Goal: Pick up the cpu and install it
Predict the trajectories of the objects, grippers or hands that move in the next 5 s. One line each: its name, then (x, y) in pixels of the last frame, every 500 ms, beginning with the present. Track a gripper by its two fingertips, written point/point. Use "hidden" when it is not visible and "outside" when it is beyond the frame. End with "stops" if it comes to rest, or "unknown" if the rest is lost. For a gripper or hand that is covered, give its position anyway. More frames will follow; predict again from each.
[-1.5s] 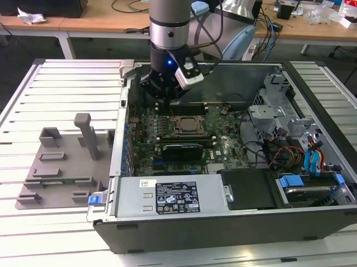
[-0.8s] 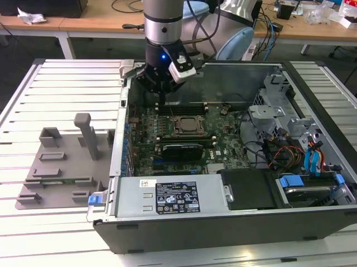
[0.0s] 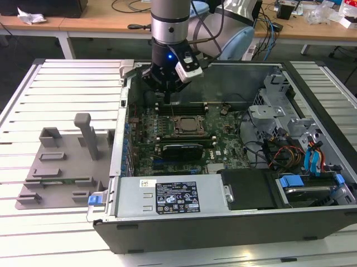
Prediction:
thin metal CPU socket lever: (172, 111) (177, 111) (181, 111) (186, 111) stops
gripper: (168, 106)/(168, 106) (171, 106)/(171, 106) (175, 105)/(175, 105) (178, 105)/(178, 105) (178, 106)/(178, 106) (178, 107)/(178, 107) (179, 108)/(178, 108) (180, 109)/(179, 109) (181, 111)/(181, 111) (184, 112)/(183, 112) (185, 113)/(185, 113)

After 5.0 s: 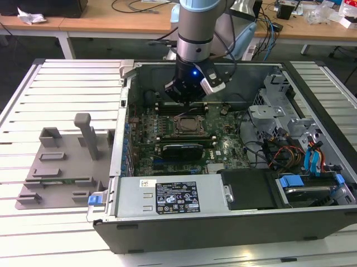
gripper: (185, 113)/(185, 113) (186, 115)/(186, 115) (189, 116)/(189, 116) (192, 117)/(191, 117) (193, 118)/(193, 118) (195, 117)/(195, 117) (195, 117)/(195, 117) (196, 117)/(195, 117) (196, 122)/(196, 122) stops

